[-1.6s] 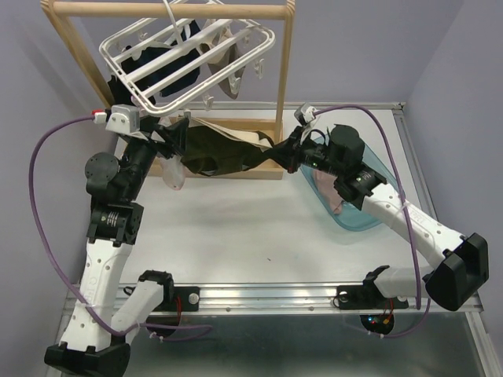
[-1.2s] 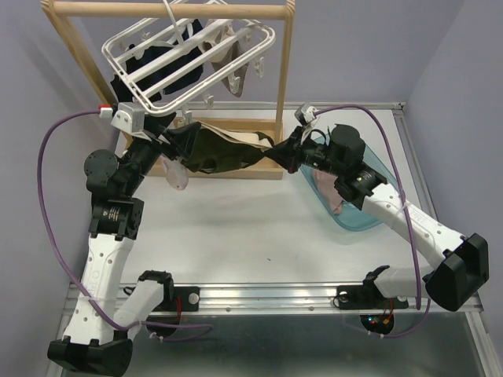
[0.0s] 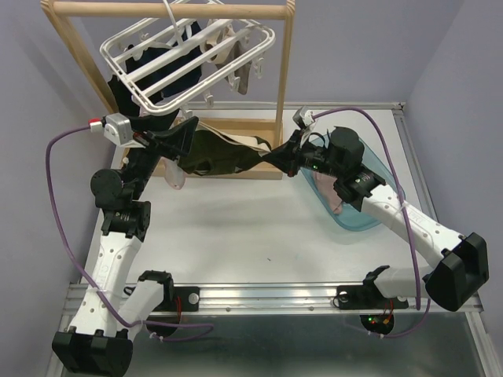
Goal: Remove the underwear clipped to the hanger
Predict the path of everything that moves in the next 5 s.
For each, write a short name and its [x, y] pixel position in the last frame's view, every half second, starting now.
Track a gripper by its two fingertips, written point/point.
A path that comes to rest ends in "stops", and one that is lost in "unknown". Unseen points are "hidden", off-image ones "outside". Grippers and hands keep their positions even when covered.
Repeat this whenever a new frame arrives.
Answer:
olive green underwear with beige waistband: [219, 150] [243, 164] [261, 175] [258, 180] [261, 181] [281, 174] [308, 161] [340, 160] [347, 174] [350, 173] [352, 170]
white underwear with pink trim: [168, 148] [169, 148] [168, 147] [161, 146] [160, 144] [158, 143] [154, 142] [148, 143] [145, 143] [150, 142] [145, 143]
grey-beige underwear: [228, 56] [228, 56] [228, 57] [231, 65] [233, 69] [234, 70] [235, 72] [236, 75] [236, 76] [239, 73] [236, 76]
robot's left gripper: [177, 107]/[195, 116] [183, 106]/[193, 111] [187, 109]/[191, 111] [173, 114]/[193, 122] [166, 126]/[191, 134] [153, 141]/[181, 149] [141, 160]/[171, 167] [142, 178]/[171, 182] [138, 188]/[169, 191] stops
robot's right gripper: [262, 155]/[263, 155] [262, 156]/[262, 156] [262, 158]/[262, 158] [268, 157]/[268, 157] [274, 157]/[274, 157] [281, 161]/[281, 161] [321, 138]/[321, 138] [356, 126]/[356, 126] [351, 145]/[352, 144] [348, 171]/[362, 159] [320, 177]/[339, 156]

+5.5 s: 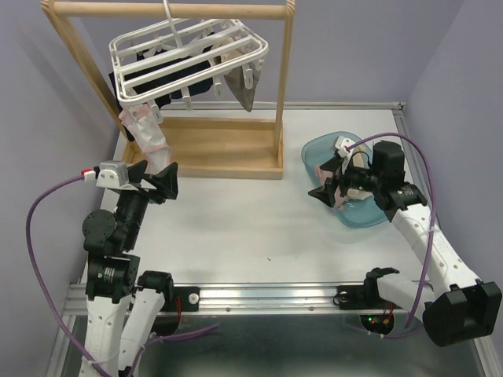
white underwear with pink trim: [149, 141] [151, 141] [152, 140] [173, 145] [193, 140] [215, 142] [223, 137] [227, 131] [218, 140] [212, 141] [202, 142]
white plastic clip hanger: [186, 57] [186, 57] [186, 57] [187, 57] [187, 54] [188, 47] [184, 44] stops
grey-beige underwear: [239, 73] [239, 73] [239, 73] [237, 73] [224, 65] [200, 52] [187, 55] [180, 52] [186, 56] [194, 54] [200, 56]
navy underwear: [178, 69] [178, 68] [178, 68] [179, 72] [173, 71] [156, 69] [144, 73] [141, 72] [145, 72] [146, 71] [153, 72]
black underwear: [134, 96] [134, 96] [135, 96] [130, 101] [132, 104] [135, 120] [133, 127] [138, 128] [131, 123] [133, 119] [134, 118]
robot's left gripper: [147, 160]/[175, 162] [143, 142]/[166, 140] [153, 136]/[153, 136] [174, 135]/[174, 135] [205, 137]/[205, 137] [237, 137]/[237, 137] [252, 126]/[252, 126] [253, 125]/[254, 125] [235, 123]/[250, 131] [198, 130]/[218, 140] [159, 138]/[184, 147]
robot's right gripper: [308, 191]/[319, 167] [308, 192]/[320, 167] [308, 194]/[319, 168] [308, 194]/[319, 168] [308, 195]/[318, 169] [308, 195]/[317, 170] [307, 197]/[316, 171] [305, 181]/[311, 155] [283, 169]/[286, 140] [255, 165]/[262, 138] [235, 158]/[247, 131]

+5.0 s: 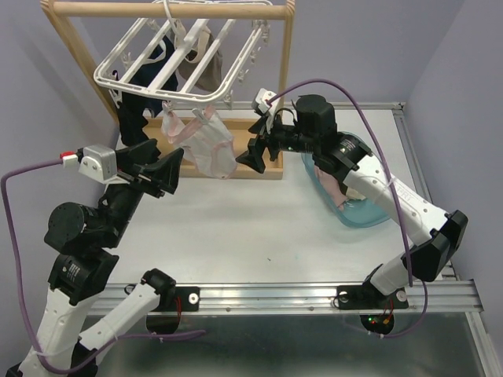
white underwear with pink trim: [202, 142] [196, 145] [194, 145] [227, 137] [236, 130] [235, 130] [220, 132] [211, 142] [204, 137] [193, 141] [183, 143]
grey-beige underwear: [200, 56] [204, 54] [207, 54] [201, 54] [158, 60] [169, 58] [180, 53] [191, 55] [202, 53] [209, 54] [216, 55]
navy underwear: [153, 72] [153, 70] [160, 67] [149, 75] [132, 79] [137, 79] [141, 74] [146, 73] [152, 71] [158, 68] [163, 66]
black underwear: [134, 118] [131, 114] [134, 117] [135, 120] [145, 144] [154, 143] [135, 127] [131, 122] [134, 115] [134, 112] [134, 108]
robot's left gripper: [159, 138]/[184, 147] [174, 133]/[199, 142] [150, 145]/[176, 155] [187, 126]/[214, 141] [192, 110]/[214, 126] [185, 127]/[207, 140] [185, 138]/[208, 146] [179, 141]/[203, 149] [174, 139]/[199, 153] [175, 141]/[199, 151] [151, 136]/[176, 142]
robot's right gripper: [235, 158]/[247, 131] [223, 156]/[235, 129] [216, 139]/[216, 139] [251, 130]/[252, 130] [259, 131]/[259, 131] [259, 133]/[263, 126] [251, 140]/[259, 120] [235, 139]/[241, 117] [234, 142]/[240, 119] [222, 162]/[227, 138] [208, 172]/[217, 148]

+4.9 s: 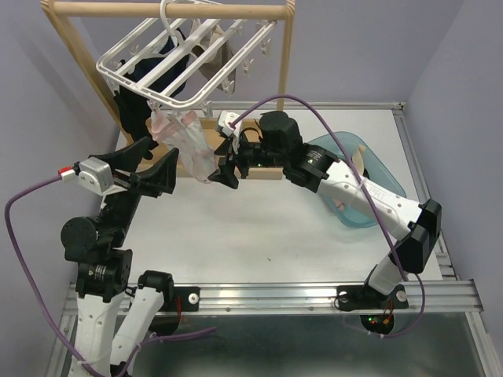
white underwear with pink trim: [185, 143] [178, 144] [172, 145] [170, 146] [169, 147] [170, 148] [168, 149] [168, 152] [168, 153] [167, 153] [163, 154]
grey-beige underwear: [215, 54] [219, 58] [222, 62] stops
black underwear: [134, 109] [132, 104] [130, 99] stops
robot's left gripper: [150, 136]/[177, 145] [154, 133]/[175, 132] [137, 129]/[156, 120] [144, 127]/[162, 116] [146, 120]/[163, 108] [149, 117]/[166, 105] [139, 120]/[158, 109] [138, 124]/[159, 116] [148, 122]/[169, 116] [151, 120]/[173, 113] [145, 119]/[167, 112]
robot's right gripper: [207, 177]/[214, 153] [202, 168]/[211, 146] [190, 166]/[195, 151] [182, 162]/[183, 160] [178, 160]/[179, 158] [177, 160]/[179, 156] [179, 163]/[179, 162] [175, 179]/[177, 168] [174, 198]/[175, 163] [171, 202]/[167, 167] [165, 202]/[159, 166]

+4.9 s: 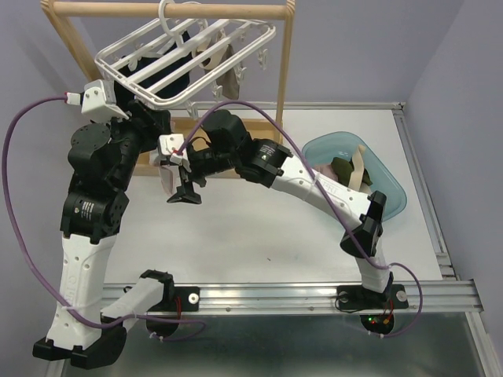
robot's left gripper: [146, 119]/[168, 112] [144, 116]/[167, 110] [146, 115]/[165, 111] [150, 113]/[159, 111] [150, 111]/[161, 109] [145, 110]/[165, 107] [149, 105]/[164, 103] [150, 100]/[159, 99] [136, 110]/[168, 112] [132, 143]/[165, 145] [108, 182]/[139, 179]
robot's right gripper: [166, 201]/[160, 165] [164, 202]/[158, 166] [161, 203]/[154, 168] [161, 203]/[154, 168] [161, 203]/[154, 167] [160, 202]/[153, 167] [160, 203]/[153, 168] [162, 205]/[155, 171] [182, 217]/[174, 183] [217, 225]/[216, 192] [196, 195]/[210, 169]

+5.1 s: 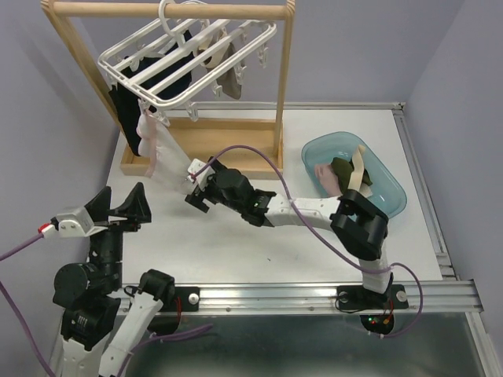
white underwear with pink trim: [163, 152] [155, 141] [197, 164] [211, 159] [216, 157] [216, 156] [205, 162] [201, 164] [201, 163] [203, 162] [203, 160]
grey-beige underwear: [222, 61] [220, 63] [220, 57] [187, 61] [174, 60] [174, 58] [193, 57] [200, 57] [195, 58] [188, 58] [191, 57]
navy underwear: [166, 66] [170, 67] [166, 63] [148, 75] [141, 79] [141, 77] [148, 75] [154, 73] [151, 73] [147, 73] [146, 72]
black underwear: [130, 106] [130, 107] [133, 112] [147, 136] [151, 144] [148, 140] [140, 128] [140, 122] [140, 125] [140, 130] [136, 128]
robot's left gripper: [110, 185]/[140, 181] [109, 192]/[138, 188] [121, 181]/[150, 177] [150, 135]/[177, 131] [172, 117]/[195, 112] [182, 117]/[204, 115] [177, 115]/[200, 112] [172, 111]/[196, 106] [170, 108]/[192, 103] [175, 102]/[195, 98] [182, 100]/[188, 99]
robot's right gripper: [192, 192]/[207, 168] [176, 157]/[176, 156] [233, 184]/[233, 184] [245, 184]/[245, 184] [237, 192]/[237, 192] [231, 193]/[231, 193] [228, 193]/[228, 193] [225, 194]/[225, 194] [222, 196]/[222, 196] stops

